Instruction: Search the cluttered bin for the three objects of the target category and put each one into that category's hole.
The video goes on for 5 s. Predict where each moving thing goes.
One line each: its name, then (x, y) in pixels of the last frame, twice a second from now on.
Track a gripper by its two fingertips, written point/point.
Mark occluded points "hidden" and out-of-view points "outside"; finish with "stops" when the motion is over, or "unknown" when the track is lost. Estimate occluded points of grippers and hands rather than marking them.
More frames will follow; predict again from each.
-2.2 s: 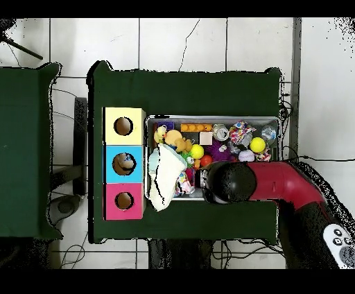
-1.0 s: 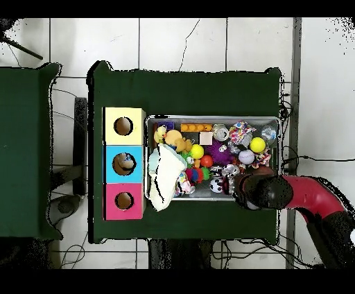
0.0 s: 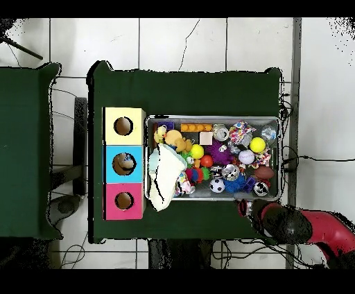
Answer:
gripper: (240, 202)/(250, 202) (241, 212)/(251, 212) (233, 208)/(243, 207) (218, 198)/(228, 196) (219, 184)/(229, 182) (224, 174)/(235, 172) (226, 155)/(237, 153) (222, 137)/(233, 133) (209, 118)/(220, 114) (217, 105)/(228, 102) (233, 104)/(244, 101)

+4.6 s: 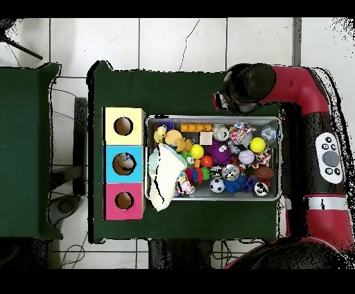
gripper: (220, 104)/(231, 101) (236, 105)/(247, 102) (255, 124)/(266, 121) (260, 134)/(271, 131) (251, 137)/(262, 133) (247, 139)/(257, 135) (239, 138)/(249, 134) (230, 139)/(240, 136) (223, 139)/(232, 135) (220, 135)/(229, 131) (223, 126)/(233, 122)

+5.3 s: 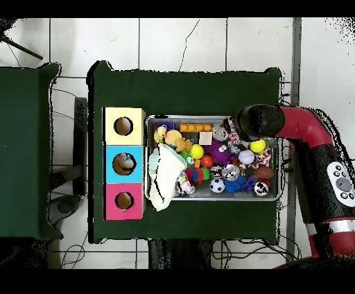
gripper: (226, 124)/(235, 120) (232, 124)/(242, 120) (247, 124)/(257, 120) (252, 129)/(263, 126) (250, 141)/(260, 138) (244, 143)/(254, 139) (240, 143)/(250, 140) (236, 143)/(245, 139) (236, 141)/(245, 138) (240, 138)/(242, 137) (233, 138)/(242, 135)

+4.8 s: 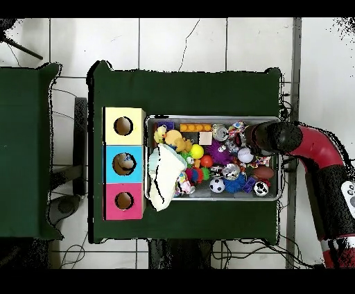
crumpled polka-dot paper: (240, 132) (240, 132) (241, 132) (241, 132) (241, 132) (239, 130) (235, 125) (230, 135) (217, 158) (207, 173) (209, 178)
gripper: (239, 138)/(242, 137) (233, 138)/(242, 135) (233, 137)/(242, 134) (236, 133)/(236, 133) (236, 132)/(236, 132) (235, 135)/(235, 135) (239, 134)/(239, 134) (238, 135)/(238, 135) (226, 157)/(226, 157) (216, 176)/(216, 176) (206, 187)/(207, 186)

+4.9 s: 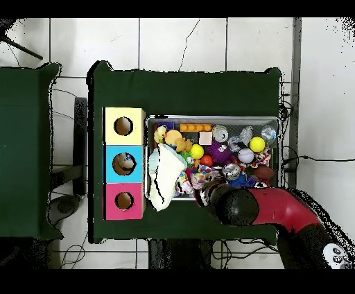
crumpled polka-dot paper: (207, 178) (213, 182) stops
gripper: (205, 188)/(208, 186) (200, 194)/(210, 189) (199, 191)/(210, 186) (202, 180)/(213, 175) (206, 166)/(216, 162) (210, 151)/(221, 147) (215, 139)/(225, 134) (218, 134)/(228, 129) (228, 137)/(238, 133) (236, 143)/(245, 140) (240, 146)/(250, 143)

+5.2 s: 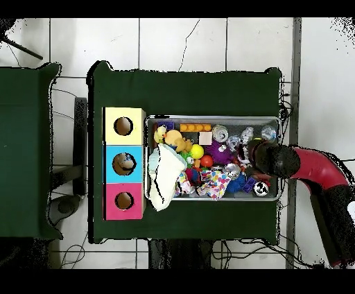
gripper: (240, 147)/(249, 144) (238, 147)/(248, 144) (234, 142)/(244, 139) (235, 140)/(245, 135) (232, 141)/(242, 137) (229, 140)/(239, 135) (225, 141)/(235, 136) (223, 143)/(232, 139) (226, 141)/(236, 138) (233, 137)/(243, 134) (237, 134)/(247, 131)

